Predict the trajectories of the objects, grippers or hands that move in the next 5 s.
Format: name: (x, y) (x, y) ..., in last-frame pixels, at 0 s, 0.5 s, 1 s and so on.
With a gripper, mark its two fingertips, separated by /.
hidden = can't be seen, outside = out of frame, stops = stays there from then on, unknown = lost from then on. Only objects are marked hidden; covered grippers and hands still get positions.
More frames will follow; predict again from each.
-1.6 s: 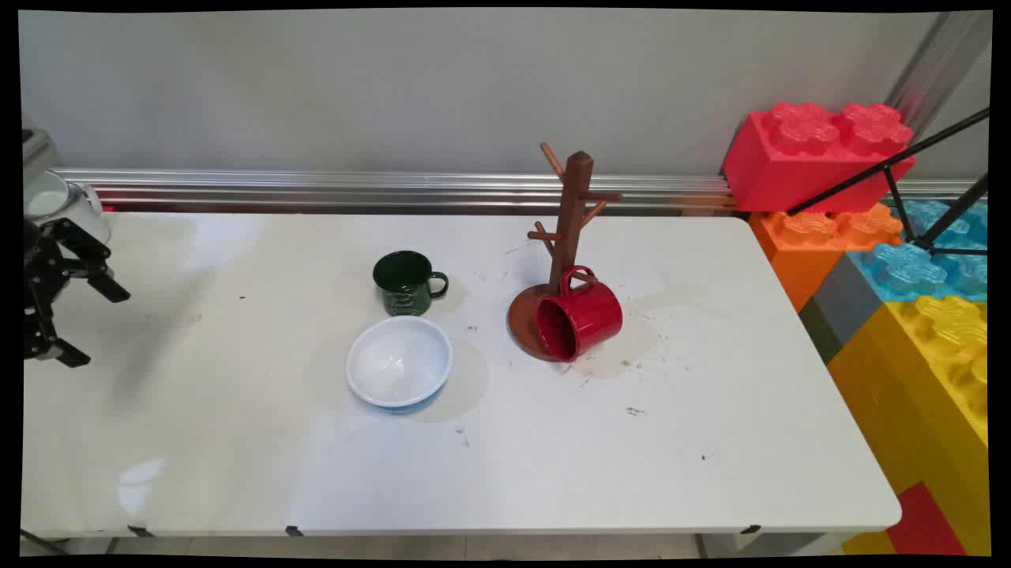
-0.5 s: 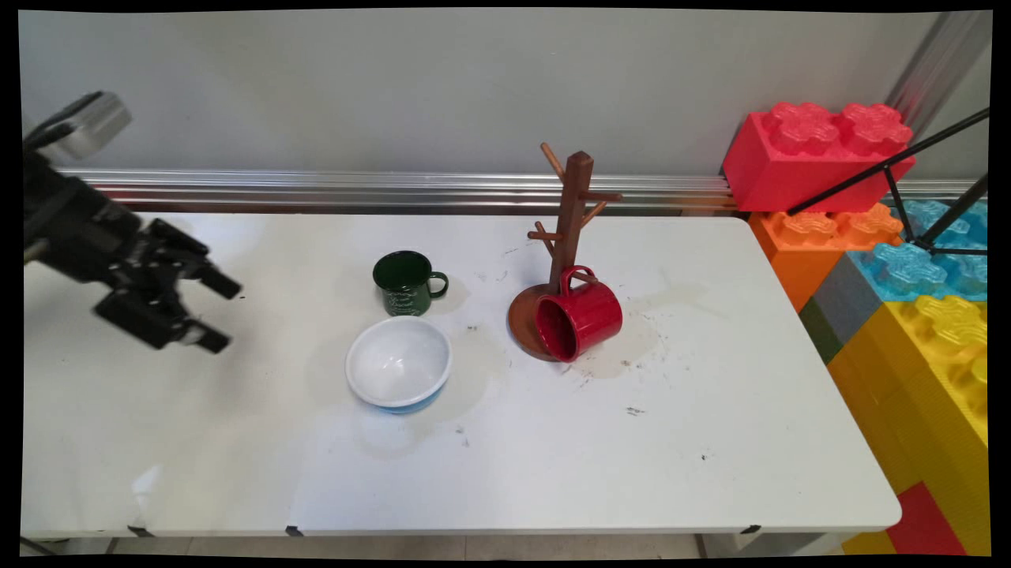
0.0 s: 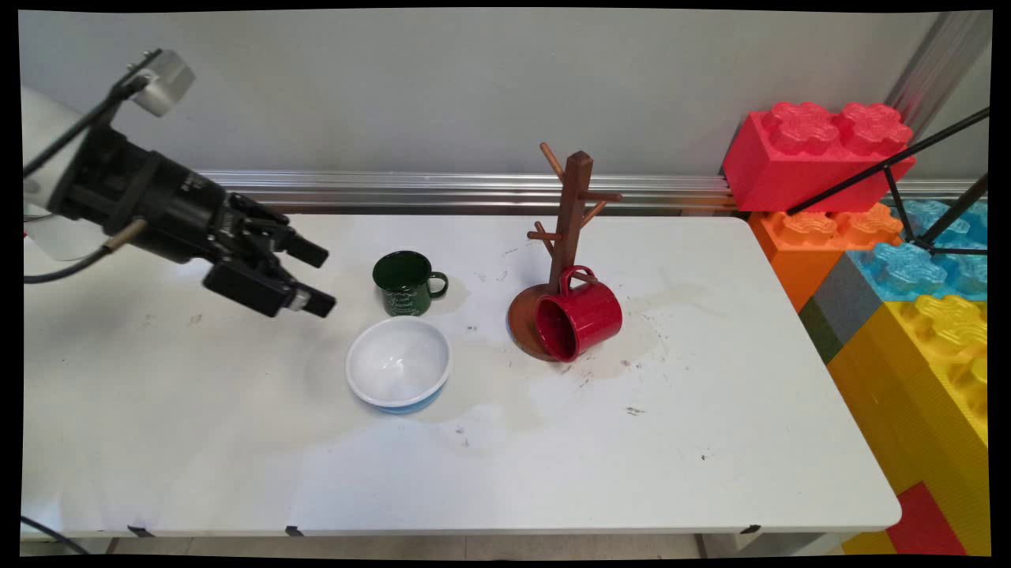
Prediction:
robot gripper: (330, 308)/(324, 259) (387, 312)/(367, 265) (444, 317)/(410, 271) (485, 331)/(444, 287) (504, 352)/(461, 308) (516, 375)/(473, 333) (529, 394)/(485, 353) (550, 392)/(505, 355) (571, 382)/(525, 348) (589, 368)/(543, 337) (605, 357)/(557, 327)

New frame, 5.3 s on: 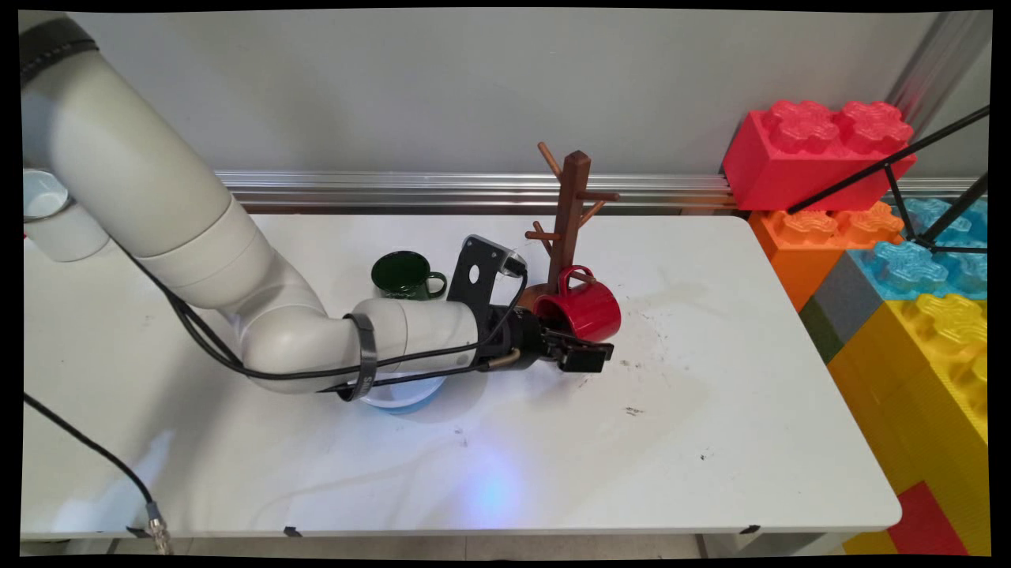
red mug: (580, 316) (579, 314) (578, 311) (588, 313) (598, 316) (607, 320) (612, 323) (611, 312) (612, 292) (603, 278) (575, 289)
robot gripper: (611, 352)/(562, 323) (600, 343)/(570, 326) (589, 336)/(576, 329) (598, 339)/(586, 332) (608, 342)/(595, 335) (617, 346)/(604, 339) (622, 350)/(609, 341) (623, 339)/(610, 330) (626, 318)/(613, 310) (616, 306)/(604, 296) (583, 319)/(574, 309)

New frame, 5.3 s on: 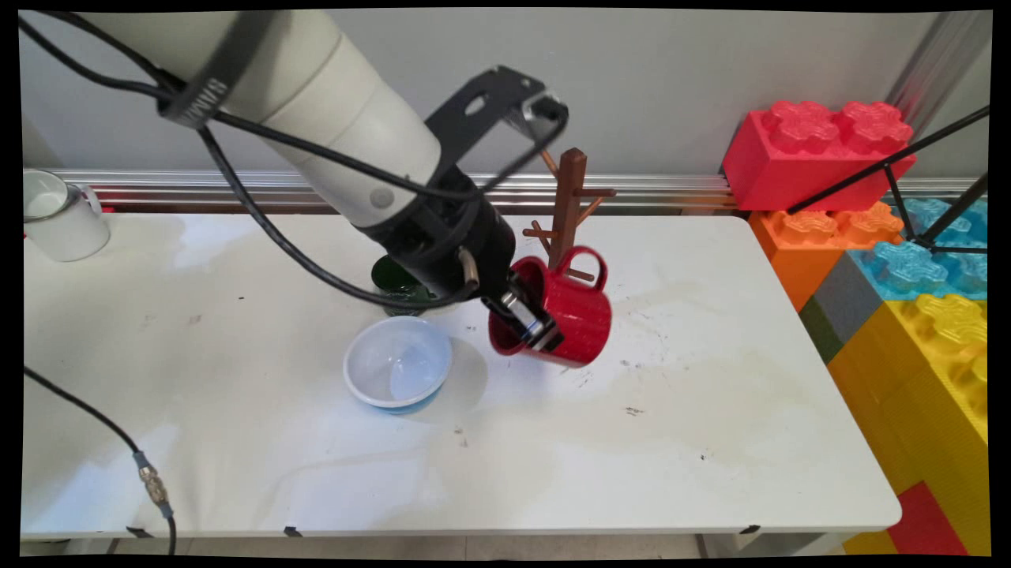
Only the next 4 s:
red mug: (551, 311) (522, 349) (503, 377) (497, 393) (498, 401) (500, 402) (500, 401) (501, 401) (511, 405)
robot gripper: (556, 342)/(548, 331) (528, 383)/(522, 370) (513, 411)/(508, 398) (510, 428)/(505, 415) (515, 435)/(509, 423) (520, 437)/(513, 424) (524, 437)/(516, 424) (528, 438)/(519, 423) (536, 448)/(507, 406)

